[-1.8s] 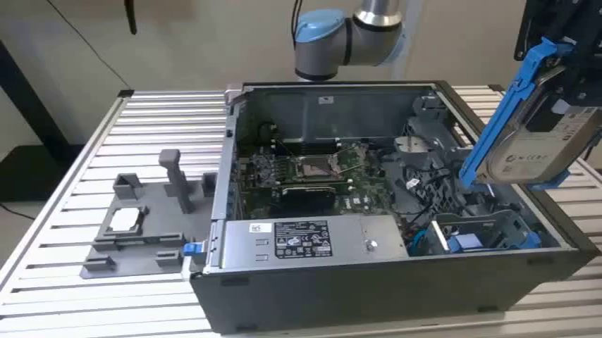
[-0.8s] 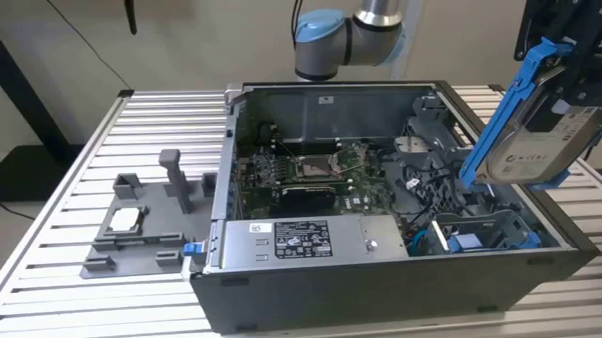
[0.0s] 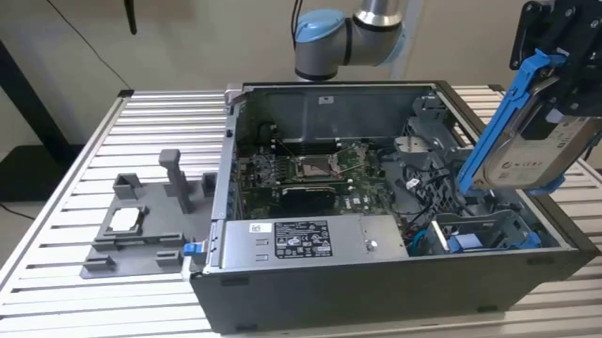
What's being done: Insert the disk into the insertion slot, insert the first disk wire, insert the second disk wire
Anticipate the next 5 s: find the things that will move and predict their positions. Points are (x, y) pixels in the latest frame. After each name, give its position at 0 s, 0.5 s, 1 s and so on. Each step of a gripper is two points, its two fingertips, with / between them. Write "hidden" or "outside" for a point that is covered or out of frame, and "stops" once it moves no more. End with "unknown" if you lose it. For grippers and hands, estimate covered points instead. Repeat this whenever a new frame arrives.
hard disk in blue caddy: (545, 131) (540, 139) (535, 147) (530, 154) (525, 161) (522, 168) (518, 174) (514, 180) (509, 186) (505, 192) (502, 197)
gripper: (516, 123)/(530, 137) (511, 131)/(525, 145) (507, 138)/(520, 152) (503, 145)/(516, 159) (499, 151)/(511, 166) (494, 158)/(506, 172) (491, 164)/(502, 179) (487, 170)/(499, 185) (484, 176)/(495, 191) (481, 181)/(491, 196) (477, 187)/(488, 201)

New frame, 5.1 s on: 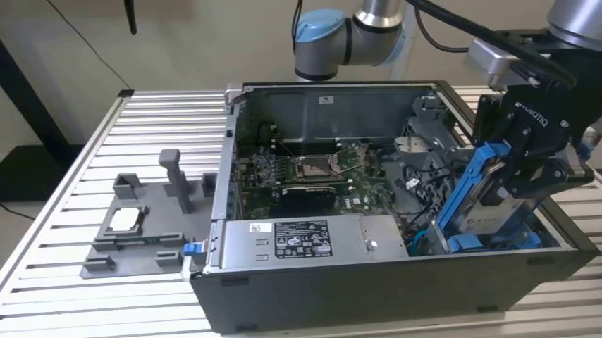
hard disk in blue caddy: (501, 198) (498, 202) (492, 211) (475, 238) (467, 252) stops
gripper: (477, 188)/(487, 202) (473, 193)/(483, 208) (472, 195)/(482, 209) (472, 193)/(484, 211) (470, 189)/(487, 213) (474, 182)/(491, 206) (477, 178)/(494, 201) (482, 173)/(499, 196) (489, 167)/(506, 190) (494, 161)/(511, 183) (500, 162)/(520, 183)

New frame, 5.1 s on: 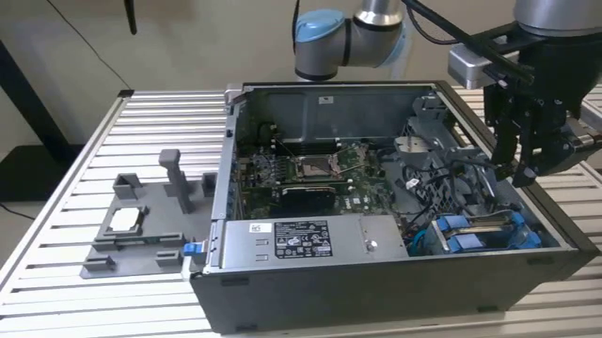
gripper: (500, 163)/(520, 184) (498, 164)/(519, 184) (494, 163)/(514, 182) (494, 163)/(513, 181) (497, 167)/(507, 177) (500, 170)/(504, 174) (500, 170)/(504, 174) (501, 171)/(506, 176) (504, 176)/(509, 181) (508, 182)/(513, 187) (509, 187)/(514, 192)

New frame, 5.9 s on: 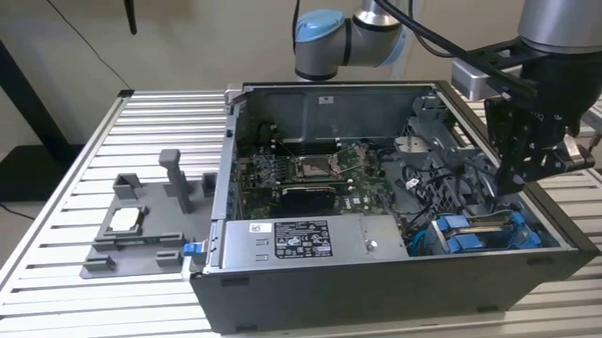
gripper: (504, 185)/(508, 190) (504, 188)/(508, 194) (506, 190)/(510, 195) (506, 192)/(511, 197) (504, 192)/(508, 197) (505, 193)/(510, 199) (507, 195)/(512, 201) (504, 199)/(508, 204) (500, 203)/(505, 209) stops

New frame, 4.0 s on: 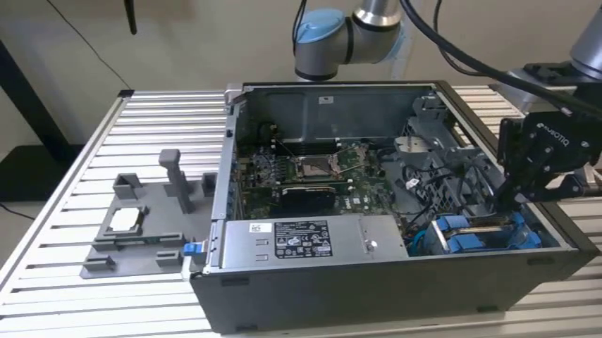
gripper: (500, 203)/(505, 209) (499, 205)/(503, 210) (497, 206)/(502, 211) (496, 208)/(500, 213) (496, 209)/(500, 214) (495, 209)/(499, 215) (494, 211)/(498, 217) (493, 212)/(497, 218) (492, 212)/(497, 218) (494, 206)/(502, 217) (498, 201)/(506, 211)

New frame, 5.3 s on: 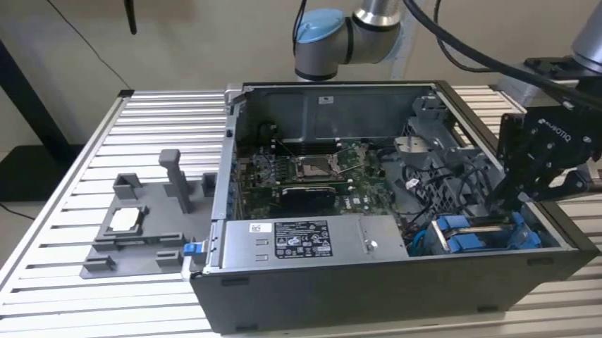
gripper: (500, 197)/(508, 208) (501, 194)/(509, 205) (497, 193)/(505, 203) (493, 189)/(502, 200) (496, 183)/(505, 193) (498, 178)/(507, 188) (495, 173)/(503, 184) stops

